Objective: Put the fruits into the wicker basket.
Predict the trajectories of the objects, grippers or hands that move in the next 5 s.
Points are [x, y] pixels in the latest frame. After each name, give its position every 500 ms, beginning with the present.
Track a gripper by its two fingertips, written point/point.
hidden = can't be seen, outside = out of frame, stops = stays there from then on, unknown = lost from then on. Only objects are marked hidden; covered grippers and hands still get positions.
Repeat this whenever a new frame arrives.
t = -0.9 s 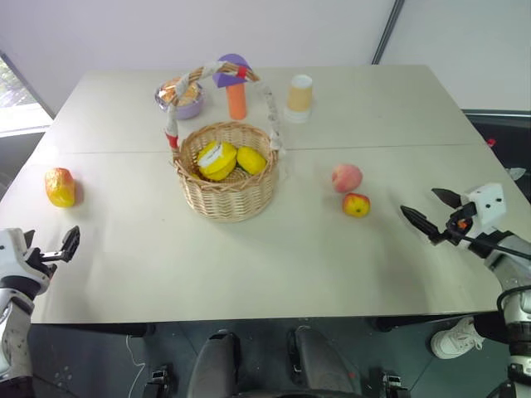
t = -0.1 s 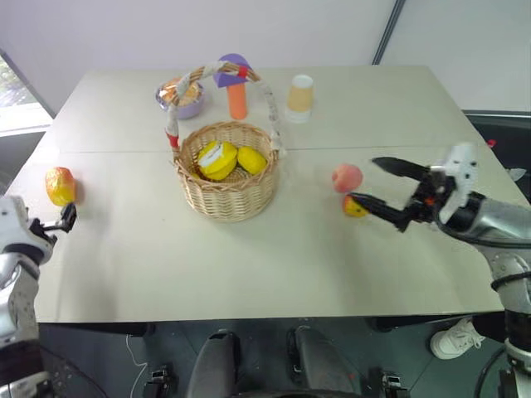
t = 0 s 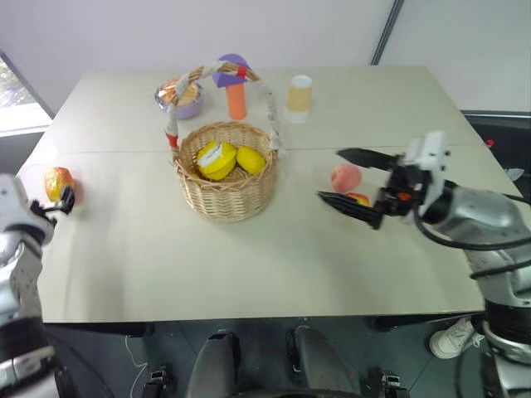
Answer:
red-yellow mango: [60, 187] [60, 187] [60, 183] [110, 171] [157, 171] [205, 173] [233, 174] hidden hidden [227, 174] [223, 175]
pink peach: [347, 178] hidden hidden hidden hidden hidden [337, 177] [286, 172] [236, 167] [231, 138] [232, 145]
wicker basket: [227, 158] [227, 158] [227, 158] [231, 157] [230, 157] [228, 157] [226, 157] [222, 156] [219, 154] [220, 153] [214, 154]
left gripper: [25, 191]/[69, 187] [40, 176]/[80, 177] [45, 192]/[80, 192] [96, 185]/[126, 190] [157, 182]/[181, 198] [219, 180]/[239, 209] [254, 181]/[270, 219] [219, 180]/[240, 213] [184, 179]/[209, 207] [186, 175]/[212, 205] [262, 201]/[278, 242]
right gripper: [317, 193]/[336, 153] [259, 211]/[273, 164] [257, 216]/[273, 168] [270, 203]/[286, 161] [296, 191]/[317, 160] [326, 180]/[352, 160] [330, 173]/[357, 160] [276, 173]/[297, 152] [222, 174]/[237, 143] [208, 143]/[234, 107] [312, 202]/[335, 171]

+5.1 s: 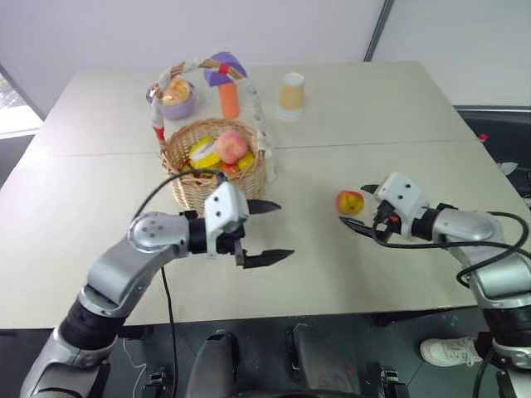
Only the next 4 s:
red-yellow mango: [222, 175] [221, 175] [217, 176] hidden [222, 175] [234, 173] [308, 164] [367, 154] [367, 154]
pink peach: [231, 147] [230, 147] [228, 147] [236, 145] [231, 146] [243, 145] [323, 139] [386, 133] [386, 133]
small yellow-red apple: [350, 202] [339, 196] [274, 172] [212, 161] [205, 170] [216, 169] [292, 157] [352, 146] [352, 146]
wicker basket: [212, 154] [211, 154] [209, 155] [218, 153] [214, 154] [226, 152] [309, 143] [375, 135] [375, 135]
left gripper: [281, 207]/[295, 251] [267, 207]/[285, 247] [208, 193]/[234, 223] [186, 183]/[216, 210] [188, 176]/[219, 202] [201, 170]/[231, 196] [237, 172]/[264, 201] [265, 174]/[289, 206] [207, 182]/[234, 206]
right gripper: [339, 217]/[360, 188] [331, 207]/[347, 185] [269, 185]/[281, 161] [215, 170]/[230, 140] [251, 150]/[276, 122] [262, 130]/[282, 122] [353, 127]/[366, 125] [424, 124]/[434, 129] [387, 180]/[418, 160]

